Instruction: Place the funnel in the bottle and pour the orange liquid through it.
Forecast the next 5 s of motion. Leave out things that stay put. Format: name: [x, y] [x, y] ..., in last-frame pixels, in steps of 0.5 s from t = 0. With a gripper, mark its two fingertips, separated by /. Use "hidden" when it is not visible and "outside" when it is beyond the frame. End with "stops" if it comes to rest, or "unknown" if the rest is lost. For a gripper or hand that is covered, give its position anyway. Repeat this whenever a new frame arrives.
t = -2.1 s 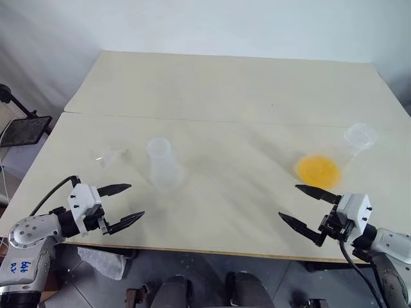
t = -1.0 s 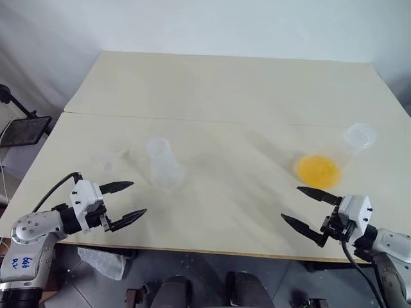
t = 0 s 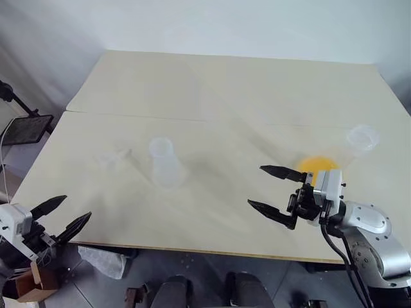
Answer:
frosted plastic conical flask: [164, 164] [164, 164] [165, 164] [167, 165] [198, 162] [236, 160] [234, 159] [232, 159] stops
left gripper: [67, 196]/[92, 212] [120, 163]/[138, 183] [165, 141]/[177, 161] [171, 144]/[180, 158] [207, 141]/[215, 157] [249, 140]/[255, 158] [207, 147]/[217, 167] [154, 158]/[170, 178] [94, 181]/[118, 195] [102, 170]/[127, 181] [111, 160]/[136, 167]
right gripper: [247, 200]/[259, 167] [256, 206]/[271, 175] [262, 209]/[279, 180] [262, 210]/[281, 182] [275, 217]/[298, 193] [286, 226]/[315, 203] [278, 217]/[304, 193] [268, 206]/[291, 180] [258, 199]/[277, 171] [254, 201]/[272, 174] [251, 204]/[267, 176]

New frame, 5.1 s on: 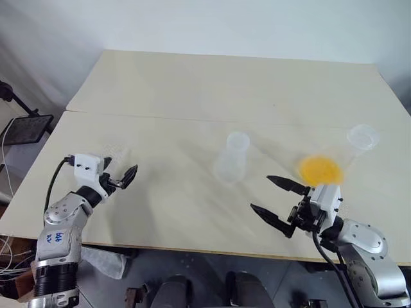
clear funnel: [109, 158] [142, 145] [183, 130] [234, 123] [243, 126] [245, 130] [244, 133] [241, 133] [238, 133] stops
left gripper: [112, 158]/[138, 164] [143, 146]/[156, 151] [177, 133]/[179, 137] [224, 121]/[224, 125] [233, 124]/[232, 129] [236, 128]/[232, 135] [229, 130]/[223, 147] [205, 135]/[205, 159] [181, 140]/[187, 171] [182, 145]/[189, 177] [188, 144]/[196, 177]
right gripper: [250, 204]/[266, 176] [260, 207]/[279, 181] [271, 211]/[293, 186] [279, 213]/[306, 191] [279, 212]/[307, 191] [277, 211]/[305, 189] [285, 206]/[315, 186] [309, 195]/[343, 181] [334, 184]/[371, 176] [336, 160]/[373, 155] [334, 149]/[370, 146]

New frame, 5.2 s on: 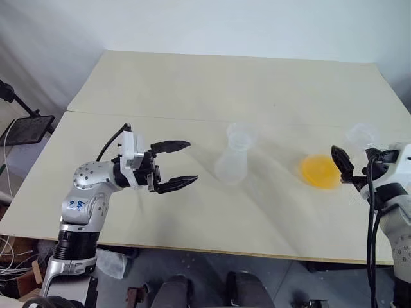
tall clear carafe: [333, 157] [333, 157] [333, 157] [332, 155] [302, 141] [288, 127] [287, 116] [290, 106] [292, 98] [294, 91] [290, 88]
left gripper: [191, 144]/[199, 176] [194, 145]/[201, 179] [195, 147]/[203, 181] [194, 146]/[203, 180] [191, 145]/[200, 178] [189, 142]/[200, 173] [192, 141]/[204, 171] [195, 141]/[207, 172] [197, 142]/[209, 172] stops
right gripper: [333, 145]/[368, 142] [328, 141]/[363, 137] [331, 131]/[365, 129] [328, 128]/[358, 126] [286, 126]/[306, 113] [262, 120]/[278, 100] [255, 118]/[266, 95] [254, 113]/[262, 88] [255, 110]/[260, 84] [255, 108]/[258, 83] [251, 110]/[254, 84]

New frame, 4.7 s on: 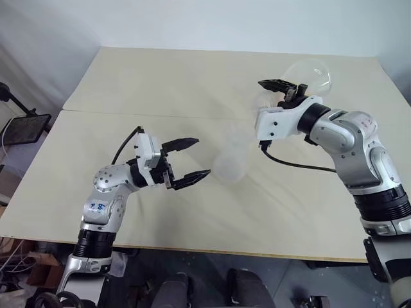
tall clear carafe: [295, 88] [289, 88] [287, 88] [286, 85] [287, 82] [287, 82] stops
left gripper: [200, 140]/[211, 170] [199, 139]/[211, 169] [200, 137]/[213, 167] [203, 136]/[215, 166] [204, 137]/[216, 167] [205, 137]/[217, 166] [206, 136]/[218, 165] [208, 135]/[220, 164] [209, 133]/[222, 162] [210, 133]/[223, 162] [207, 134]/[219, 163]
right gripper: [255, 108]/[258, 82] [250, 110]/[252, 84] [248, 111]/[248, 85] stops

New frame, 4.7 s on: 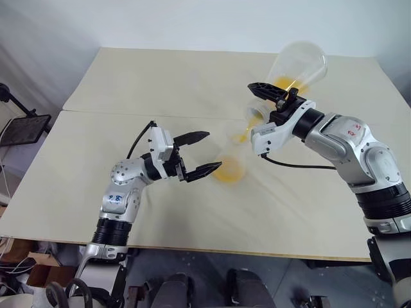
tall clear carafe: [290, 80] [289, 80] [288, 80] [290, 74] [286, 74] [284, 76] [282, 77] [281, 78] [280, 75] stops
left gripper: [210, 133]/[223, 162] [204, 135]/[217, 163] [199, 137]/[211, 165] [194, 139]/[207, 166] [195, 137]/[208, 166] [196, 137]/[209, 165] [197, 137]/[211, 165] [198, 136]/[212, 164] [198, 136]/[212, 164] [200, 133]/[214, 161] [201, 132]/[215, 160]
right gripper: [249, 110]/[247, 85] [249, 111]/[247, 86] [249, 111]/[247, 86] [250, 107]/[247, 81] [247, 108]/[244, 83] [245, 109]/[241, 85] [244, 110]/[240, 86] [244, 112]/[239, 88] [243, 110]/[238, 86] stops

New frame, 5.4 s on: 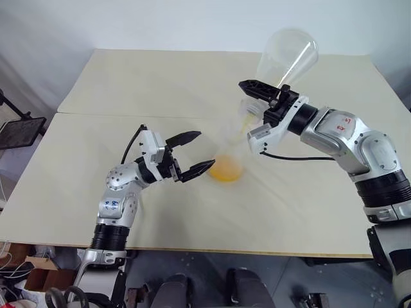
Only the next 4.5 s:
tall clear carafe: [281, 72] [281, 69] [281, 67] [282, 65] [296, 65] [354, 97] [355, 135] [356, 147] [362, 149] [369, 151]
left gripper: [202, 132]/[216, 160] [202, 131]/[216, 159] [203, 131]/[217, 158] [204, 130]/[218, 157] [203, 131]/[217, 158] [200, 134]/[213, 162] [200, 135]/[212, 163] [198, 135]/[211, 164] [189, 139]/[201, 167] [170, 153]/[180, 180]
right gripper: [244, 108]/[238, 83] [244, 107]/[238, 83] [244, 105]/[238, 81] [244, 103]/[238, 79] [257, 89]/[257, 61] [321, 89]/[342, 76] [340, 111]/[365, 107] [343, 128]/[372, 121] [353, 153]/[382, 140] [353, 198]/[372, 171]

